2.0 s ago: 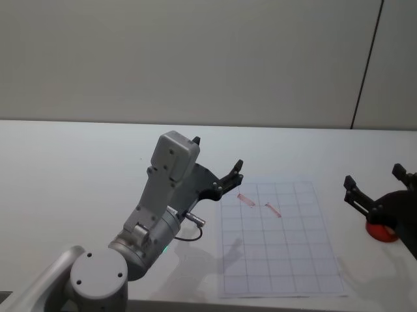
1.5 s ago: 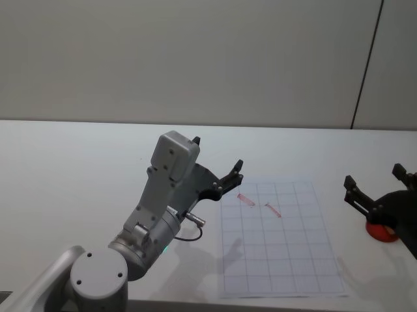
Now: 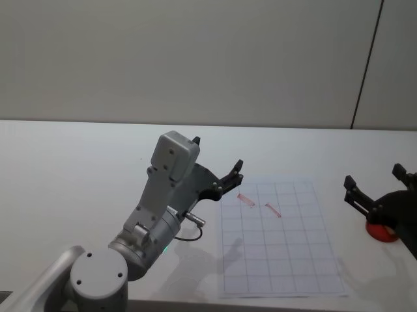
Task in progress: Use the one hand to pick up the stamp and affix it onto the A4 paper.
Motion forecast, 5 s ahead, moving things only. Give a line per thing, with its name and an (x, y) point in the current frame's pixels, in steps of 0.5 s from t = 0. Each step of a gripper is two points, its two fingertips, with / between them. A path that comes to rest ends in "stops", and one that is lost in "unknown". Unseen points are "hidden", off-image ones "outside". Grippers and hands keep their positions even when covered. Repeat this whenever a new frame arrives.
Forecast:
robot's right gripper: (347, 181)/(393, 168) (352, 185)/(397, 174) (375, 198)/outside (380, 198)/outside (380, 203)/outside (379, 204)/outside (373, 207)/(414, 210) (367, 211)/(407, 214) (368, 214)/(400, 216) (377, 215)/(390, 216) (379, 216)/(388, 216)

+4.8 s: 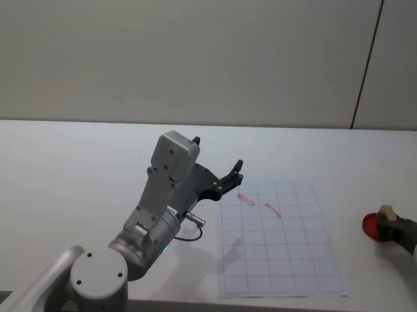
wooden stamp: (386, 220) (385, 221) (380, 222) (376, 223) (376, 219) (377, 215) (360, 191) (338, 167) (320, 160) (316, 163) (311, 168)
round red ink pad: (380, 228) (379, 228) (374, 229) (371, 230) (372, 229) stops
robot's right gripper: (379, 216)/(388, 216) (378, 216)/(387, 217) (373, 219)/(382, 219) (368, 221)/(377, 220) (370, 227)/(379, 226) (371, 218)/(380, 217) (356, 185)/(365, 184) (330, 165)/(338, 164) (313, 161)/(320, 159) (310, 167)/(317, 163) (305, 173)/(312, 169)

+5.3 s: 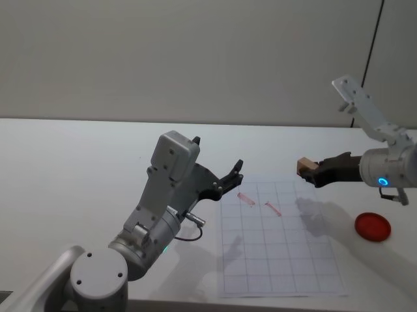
wooden stamp: (308, 169) (304, 174) (299, 182) (294, 183) (294, 191) (296, 196) (295, 200) (295, 203) (295, 206) (294, 208) (293, 211)
robot's right gripper: (302, 173)/(308, 169) (298, 178)/(305, 174) (293, 186)/(299, 182) (288, 186)/(294, 182) (289, 196)/(295, 191) (291, 200)/(297, 195) (290, 201)/(296, 197) (290, 206)/(296, 201) (290, 210)/(296, 206) (289, 213)/(295, 208) (288, 215)/(294, 211)

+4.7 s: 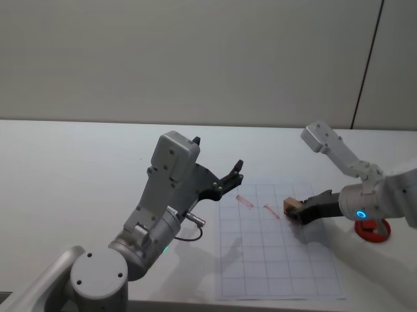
wooden stamp: (293, 209) (292, 211) (292, 213) (292, 207) (295, 180) (307, 163) (343, 170) (378, 183) (399, 195) (398, 205) (387, 212)
robot's right gripper: (289, 214)/(295, 209) (288, 216)/(293, 212) (287, 219)/(293, 215) (286, 213)/(292, 209) (289, 184)/(295, 180) (300, 165)/(307, 161) (335, 172)/(342, 168) (374, 187)/(382, 184) (392, 197)/(401, 195) (393, 207)/(401, 205) (380, 211)/(389, 210)

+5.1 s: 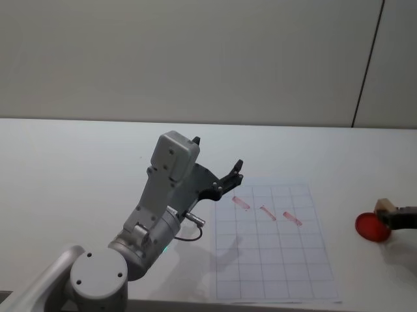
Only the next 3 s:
wooden stamp: (385, 213) (380, 214) (378, 219) (377, 222) stops
robot's right gripper: (379, 213)/(387, 211) (372, 215)/(380, 213) (364, 217)/(382, 213) (355, 217)/(387, 208) (344, 196)/(378, 185) (333, 164)/(368, 152) (329, 152)/(365, 139)

